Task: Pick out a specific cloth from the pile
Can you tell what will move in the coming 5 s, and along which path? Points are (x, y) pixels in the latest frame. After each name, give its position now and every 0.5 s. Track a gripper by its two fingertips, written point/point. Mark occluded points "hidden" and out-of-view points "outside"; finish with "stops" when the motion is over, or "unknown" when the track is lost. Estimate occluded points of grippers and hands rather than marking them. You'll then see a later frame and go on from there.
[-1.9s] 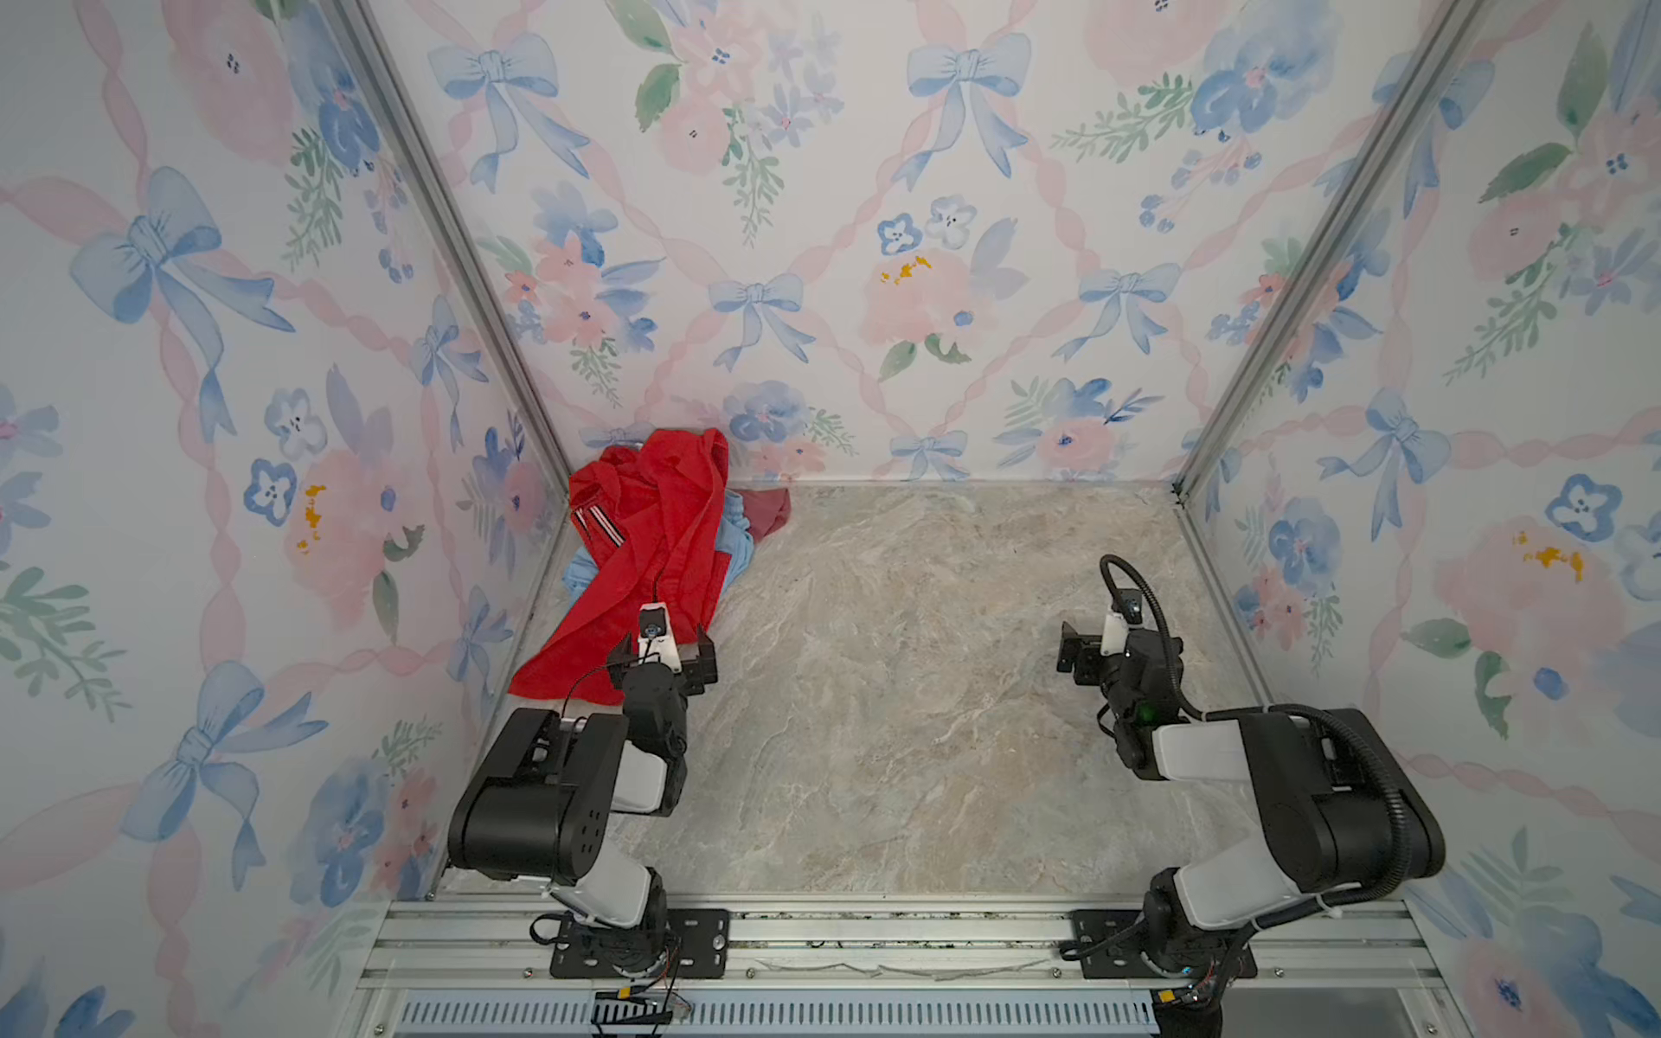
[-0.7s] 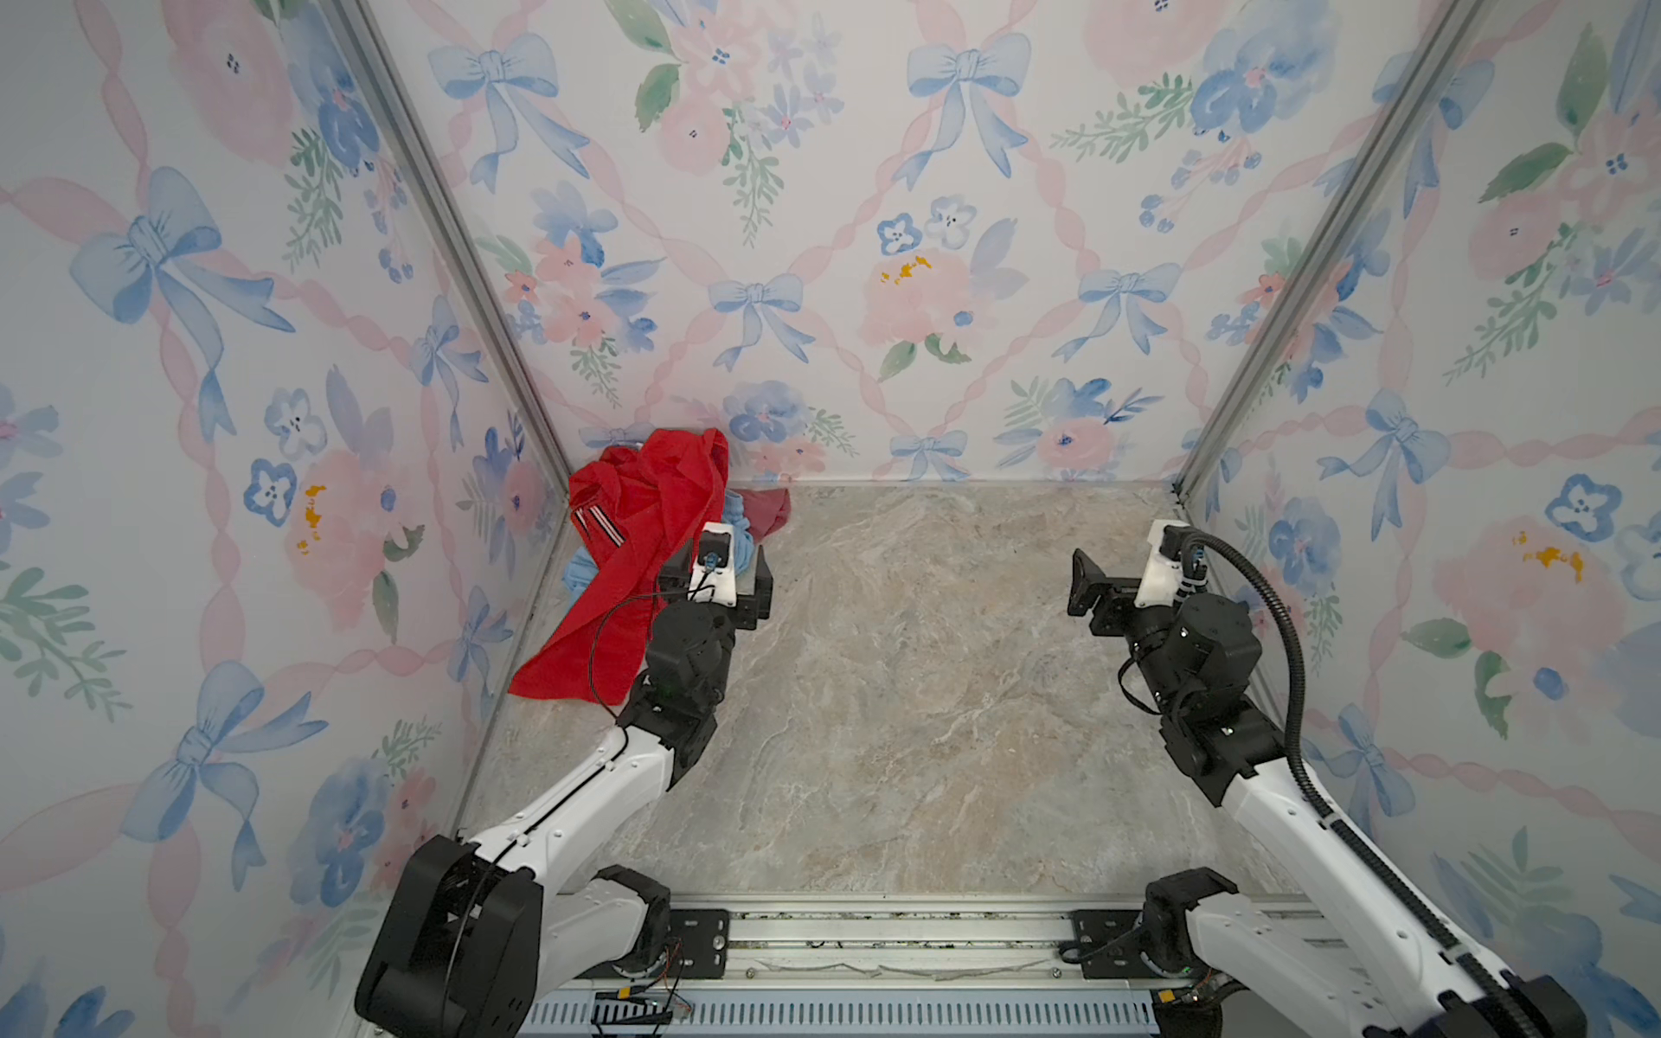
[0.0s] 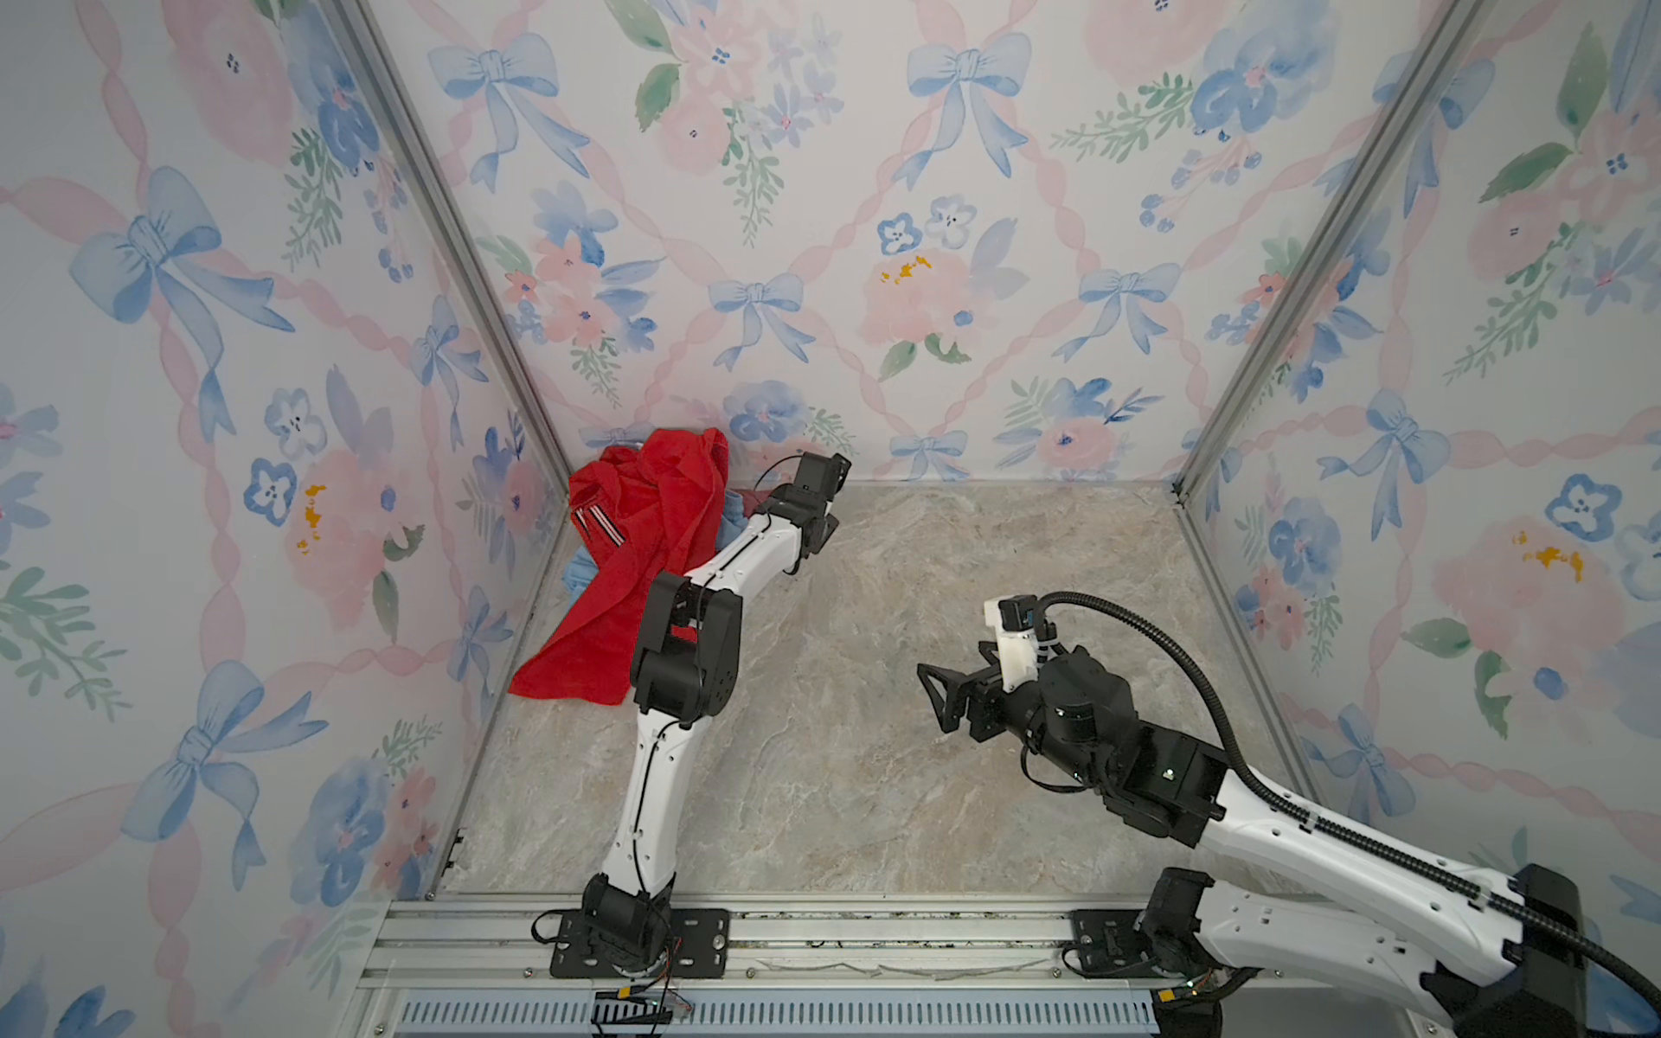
dusty pink cloth: (727, 511) (727, 511) (727, 511) (725, 508) (704, 456) (724, 440) (922, 573) (1011, 653) (997, 662) stops
red cloth: (631, 563) (631, 563) (631, 563) (631, 563) (634, 569) (571, 587) (605, 597) (623, 602) stops
left gripper: (781, 516)/(820, 529) (772, 514)/(803, 526) (763, 514)/(786, 524) (761, 508)/(772, 513) (692, 375)/(704, 378) (738, 248)/(748, 254) (873, 432)/(880, 438) (901, 548)/(926, 592) (913, 625)/(935, 702) (924, 638)/(946, 720) (924, 638)/(947, 721)
right gripper: (919, 667)/(986, 646) (925, 674)/(992, 651) (943, 683)/(1011, 659) (958, 691)/(1025, 665) (954, 694)/(1021, 668) (967, 691)/(1033, 668) (1037, 704)/(1111, 686) (1083, 690)/(1151, 679) (1090, 659)/(1124, 641) (1072, 632)/(1103, 614) (1059, 626)/(1080, 622)

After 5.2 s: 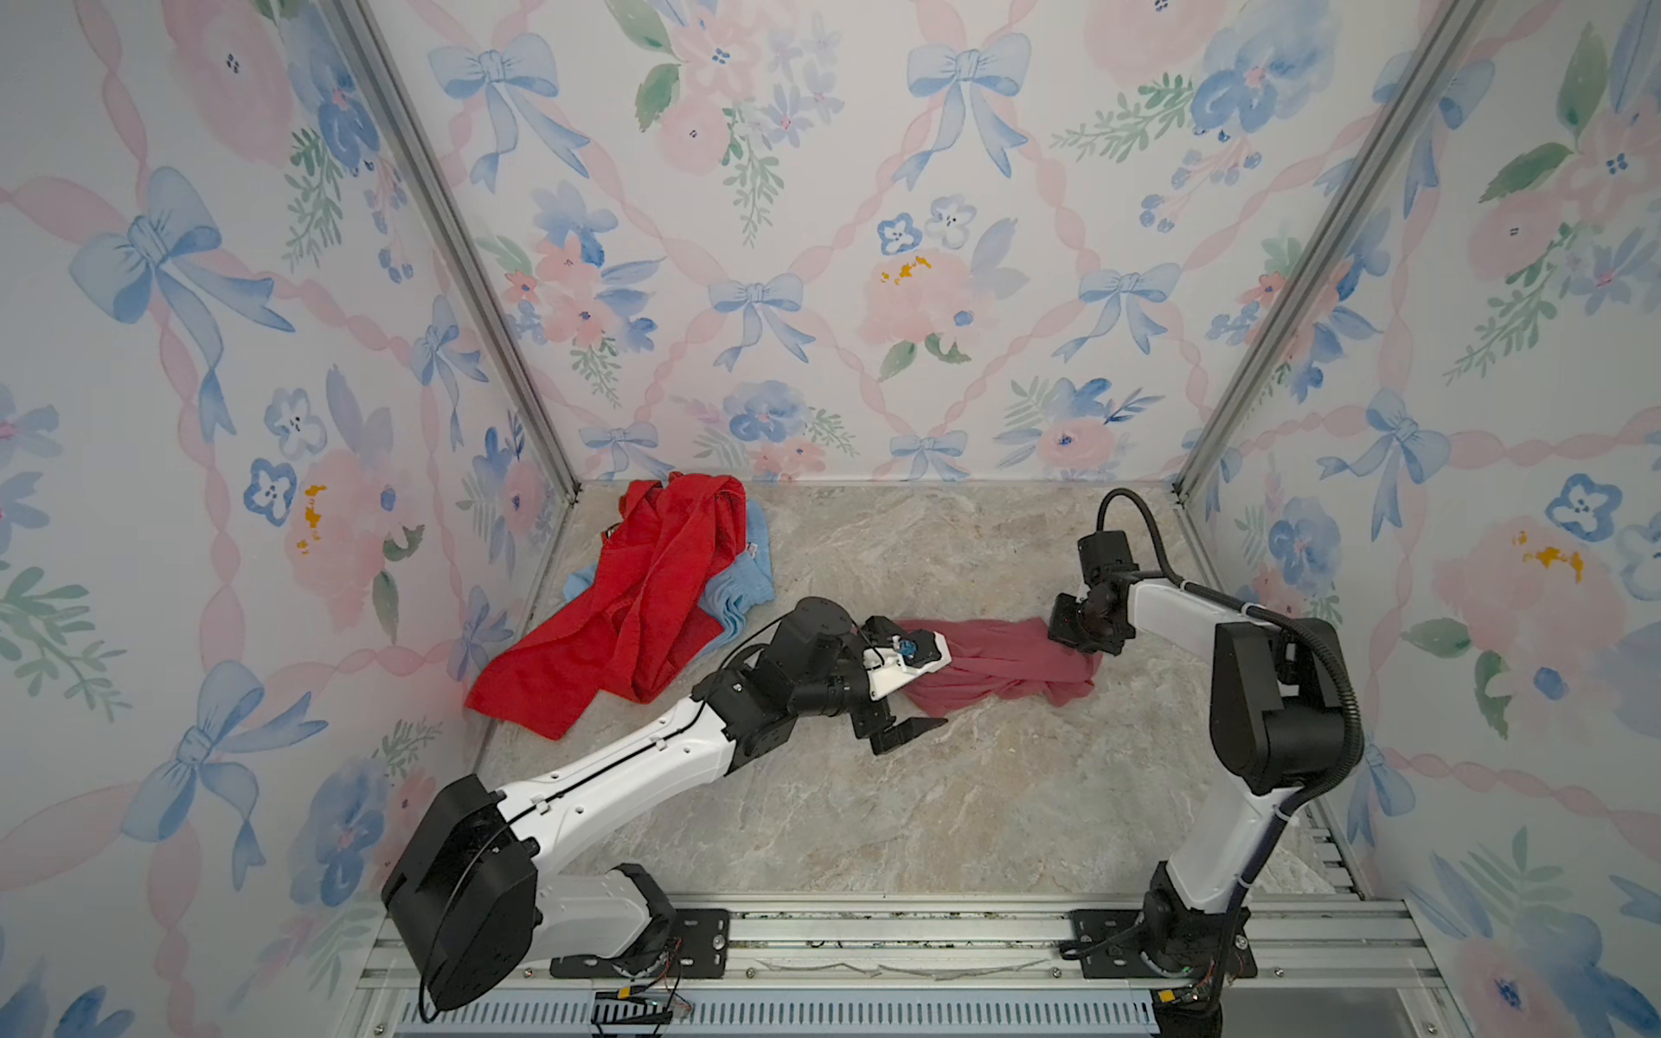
dusty pink cloth: (984, 662) (1068, 572) (1164, 471) (1059, 592) (1079, 600) (1062, 626) (1062, 631) (1059, 636) (1060, 635) (1063, 630) (1069, 623)
right gripper: (1056, 631)/(1069, 633) (1110, 505)/(1120, 507) (1159, 408)/(1169, 404) (1070, 525)/(1081, 528) (1100, 539)/(1117, 543) (1026, 588)/(1072, 593) (1035, 607)/(1077, 612) (1038, 597)/(1077, 592) (1022, 620)/(1063, 608) (1026, 620)/(1068, 618) (1045, 612)/(1074, 615)

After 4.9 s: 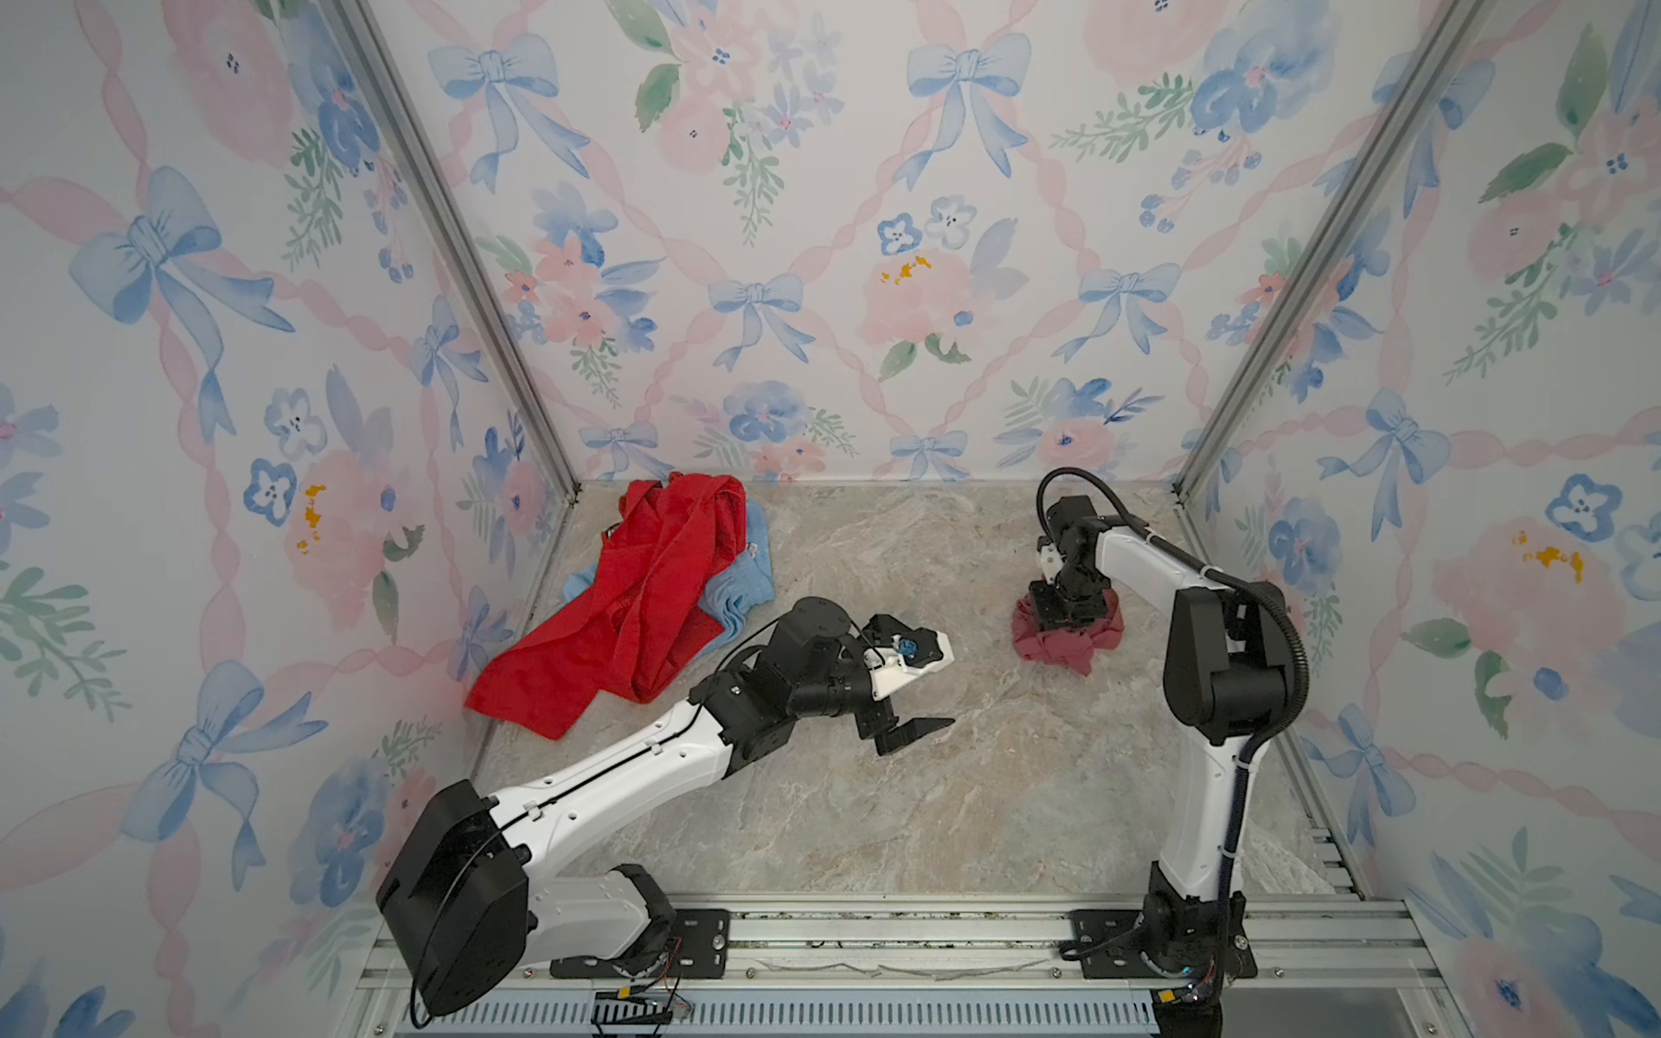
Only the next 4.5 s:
dusty pink cloth: (1067, 625) (1080, 597) (1094, 537) (1078, 550) stops
left gripper: (927, 636)/(955, 719) (927, 636)/(955, 721) (927, 636)/(955, 722) (929, 638)/(957, 724) (927, 636)/(956, 718) (850, 590)/(899, 645) (747, 568)/(820, 590) (615, 682)/(701, 675) (618, 654)/(706, 651) (623, 638)/(711, 636)
right gripper: (1041, 615)/(1075, 618) (1069, 575)/(1083, 577) (1104, 493)/(1116, 496) (1084, 532)/(1103, 539) (1065, 540)/(1094, 548) (1078, 548)/(1126, 550) (1098, 577)/(1163, 574) (1113, 685)/(1178, 682) (1098, 664)/(1168, 662) (1072, 641)/(1147, 641)

